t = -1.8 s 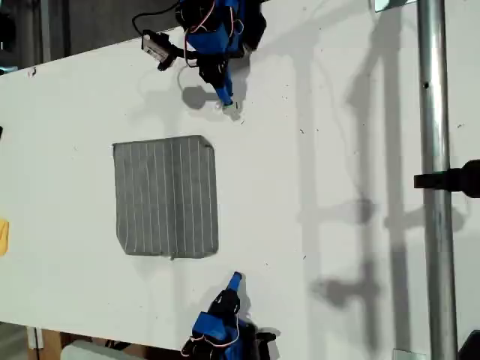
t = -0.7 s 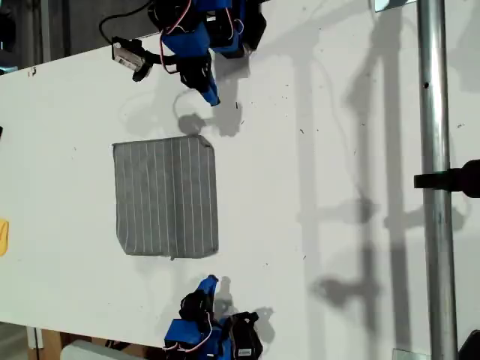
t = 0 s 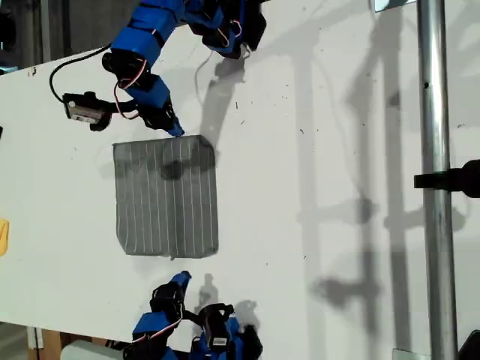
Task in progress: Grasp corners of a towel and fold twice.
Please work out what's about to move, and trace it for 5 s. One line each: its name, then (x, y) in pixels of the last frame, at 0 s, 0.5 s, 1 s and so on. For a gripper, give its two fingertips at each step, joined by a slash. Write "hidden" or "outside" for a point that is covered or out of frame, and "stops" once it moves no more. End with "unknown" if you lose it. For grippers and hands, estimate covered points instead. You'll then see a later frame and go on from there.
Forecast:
grey striped towel: (167, 197) (167, 197) (167, 197) (167, 197) (167, 197) (166, 197) (166, 197) (166, 196) (169, 195) (173, 194) (182, 192)
robot's left gripper: (185, 272)/(185, 272) (175, 271)/(175, 271) (175, 269)/(176, 266) (177, 269)/(178, 266) (179, 269)/(179, 267) (181, 268)/(181, 266) (199, 251)/(204, 233) (198, 249)/(205, 228) (209, 250)/(214, 234) (206, 245)/(206, 245) (221, 246)/(221, 245)
robot's right gripper: (177, 135)/(177, 135) (168, 140)/(167, 140) (172, 141)/(162, 126) (185, 142)/(170, 126) (196, 141)/(182, 127) (196, 142)/(195, 141) (196, 143)/(196, 142) (196, 143)/(196, 142) (197, 143)/(196, 143) (197, 143)/(196, 143) (214, 139)/(213, 139)

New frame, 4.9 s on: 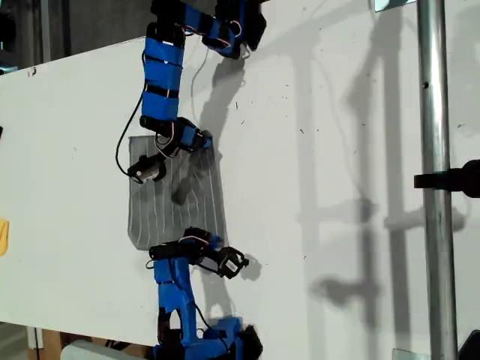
grey striped towel: (175, 193) (224, 191) (216, 189) (204, 187) (191, 184) (193, 185) (194, 185) (195, 185) stops
robot's left gripper: (216, 245)/(216, 244) (264, 256)/(264, 255) (245, 254)/(246, 253) (186, 242)/(187, 241) (182, 242)/(182, 242) (203, 243)/(204, 242) (195, 244)/(195, 243) (193, 251)/(199, 235) (180, 277)/(179, 252) (214, 278)/(213, 275) (226, 273)/(226, 273)
robot's right gripper: (209, 140)/(209, 139) (260, 131)/(260, 131) (242, 134)/(242, 134) (179, 125)/(179, 124) (178, 124)/(178, 123) (210, 122)/(210, 122) (204, 123)/(204, 123) (206, 118)/(198, 101) (197, 92)/(201, 69) (226, 89)/(235, 64) (221, 91)/(233, 64)

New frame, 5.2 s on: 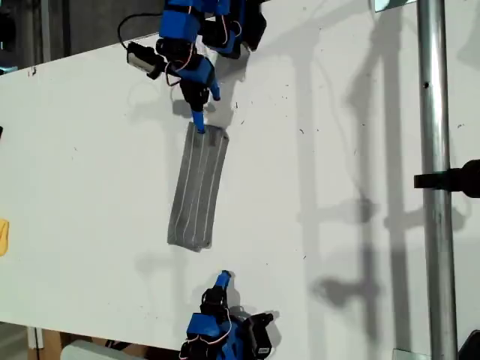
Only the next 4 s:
grey striped towel: (198, 186) (197, 187) (197, 187) (204, 151) (211, 146) (208, 160) (207, 166) stops
robot's right gripper: (213, 102)/(225, 74) (210, 133)/(219, 110) (197, 147)/(198, 144) (197, 112)/(198, 111) (198, 129)/(198, 128) (195, 173)/(196, 169) (166, 177)/(167, 171) (196, 117)/(196, 117) (224, 96)/(225, 94)

